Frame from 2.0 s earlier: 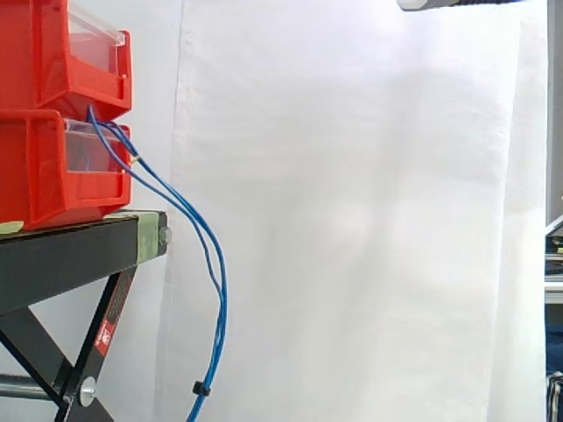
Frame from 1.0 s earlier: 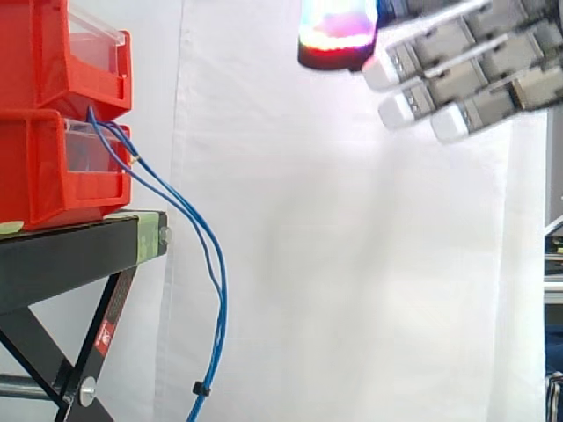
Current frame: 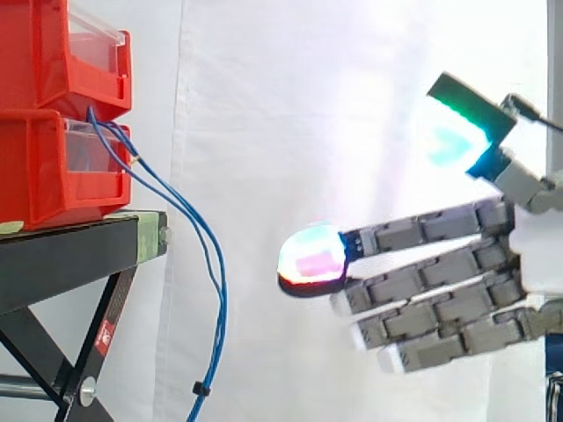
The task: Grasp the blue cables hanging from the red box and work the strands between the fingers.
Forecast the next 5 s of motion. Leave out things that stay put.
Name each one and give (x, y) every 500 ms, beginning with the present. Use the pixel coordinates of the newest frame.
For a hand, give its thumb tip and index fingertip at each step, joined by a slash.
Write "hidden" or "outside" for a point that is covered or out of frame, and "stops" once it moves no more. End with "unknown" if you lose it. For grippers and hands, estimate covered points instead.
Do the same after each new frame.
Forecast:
blue cable bundle: (204, 242) (204, 242) (204, 242) (204, 242) (201, 244) (191, 244) (185, 244) (199, 244) (238, 242) (259, 250) (255, 261)
five-fingered robot hand: (437, 132)/(295, 257) (372, 82)/(249, 198) (317, 96)/(212, 202) (256, 134)/(163, 234) (216, 141)/(131, 238) (212, 136)/(130, 235) (212, 138)/(128, 241) (210, 138)/(127, 242) (205, 144)/(122, 256) (196, 163)/(116, 285) (183, 187)/(110, 313)

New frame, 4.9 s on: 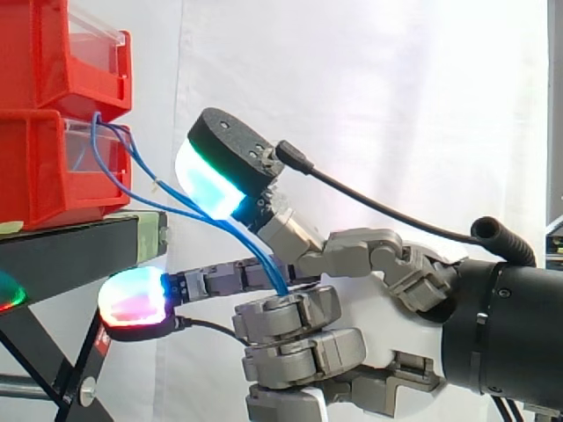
blue cable bundle: (258, 257) (242, 280) (217, 290) (203, 283) (198, 273) stops
five-fingered robot hand: (193, 176)/(114, 299) (146, 234)/(91, 369) (113, 234)/(36, 399) (91, 201)/(13, 380) (83, 173)/(11, 355) stops

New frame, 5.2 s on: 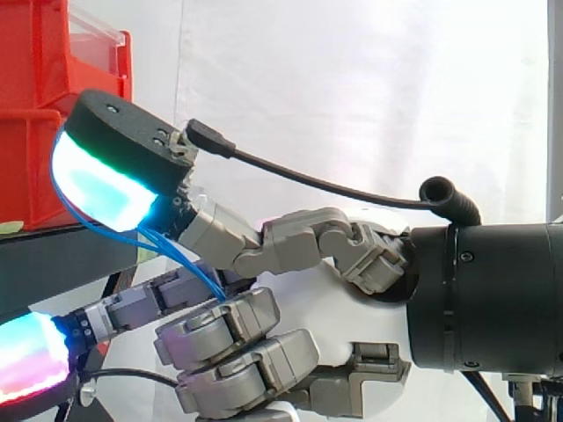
blue cable bundle: (197, 273) (225, 255) (315, 209) (327, 205) (327, 200) (327, 198) (325, 194) (322, 186) (316, 176) (309, 173) (303, 174)
five-fingered robot hand: (77, 177)/(10, 359) (106, 146)/(32, 327) (214, 90)/(165, 244) (258, 124)/(226, 209) (257, 131)/(245, 185) (258, 138)/(252, 174) (262, 128)/(257, 166) (255, 108)/(251, 143) (234, 93)/(231, 125) (219, 89)/(216, 121) (208, 93)/(204, 124)

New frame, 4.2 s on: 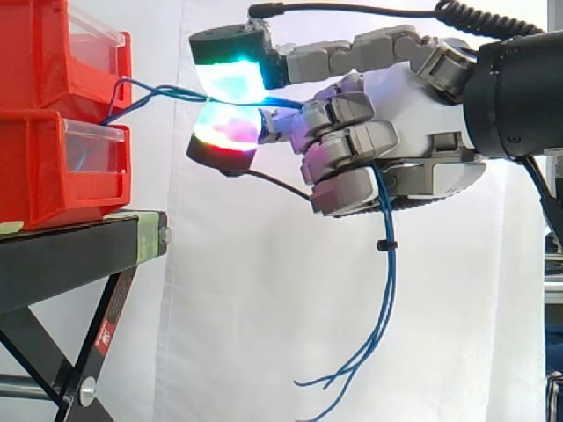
blue cable bundle: (313, 172) (307, 173) (301, 175) (295, 176) (297, 176) (300, 176) (305, 174) (304, 171) (313, 175) (322, 171) (316, 163)
five-fingered robot hand: (226, 87)/(223, 119) (215, 91)/(211, 122) (203, 94)/(199, 125) (192, 98)/(186, 128) (190, 93)/(192, 124) (188, 89)/(198, 120) (183, 87)/(202, 115) (181, 68)/(202, 113) (205, 89)/(231, 124) (216, 92)/(247, 120) (220, 85)/(224, 116)

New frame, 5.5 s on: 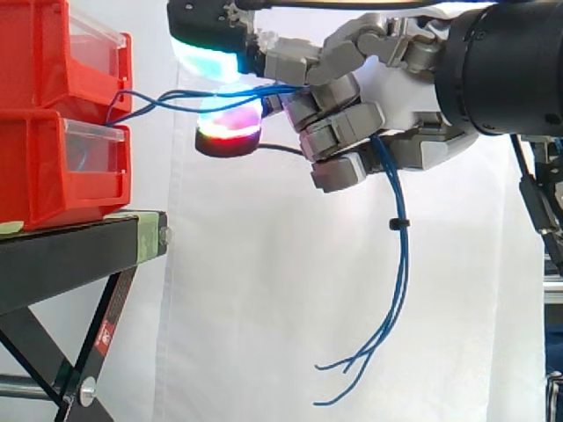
blue cable bundle: (318, 160) (317, 160) (316, 160) (313, 156) (304, 162) (282, 188) (272, 193) (273, 184) (271, 181) (274, 189) (287, 191)
five-fingered robot hand: (199, 65)/(228, 110) (202, 82)/(227, 113) (202, 91)/(226, 113) (191, 71)/(223, 98) (175, 66)/(210, 96) (141, 89)/(175, 124) (149, 108)/(156, 136) (146, 99)/(163, 127) (146, 98)/(166, 126) (158, 107)/(169, 136) (163, 96)/(184, 131)

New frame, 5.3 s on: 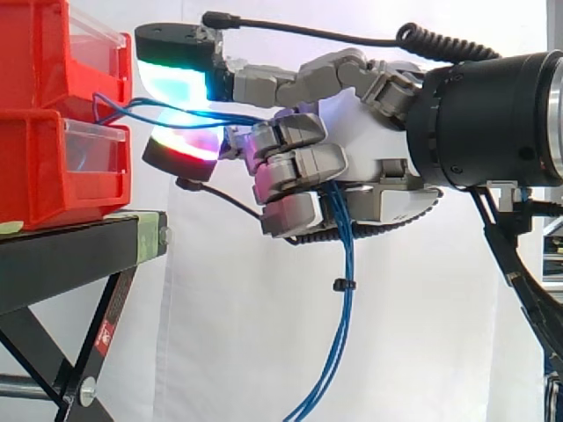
blue cable bundle: (287, 189) (285, 185) (280, 183) (274, 181) (270, 179) stops
five-fingered robot hand: (164, 89)/(186, 127) (167, 85)/(195, 120) (166, 76)/(192, 115) (164, 67)/(190, 110) (162, 58)/(187, 107) (160, 55)/(187, 108) (153, 75)/(193, 110) (153, 77)/(186, 112) (158, 88)/(173, 119) (162, 75)/(176, 114) (165, 68)/(177, 111)

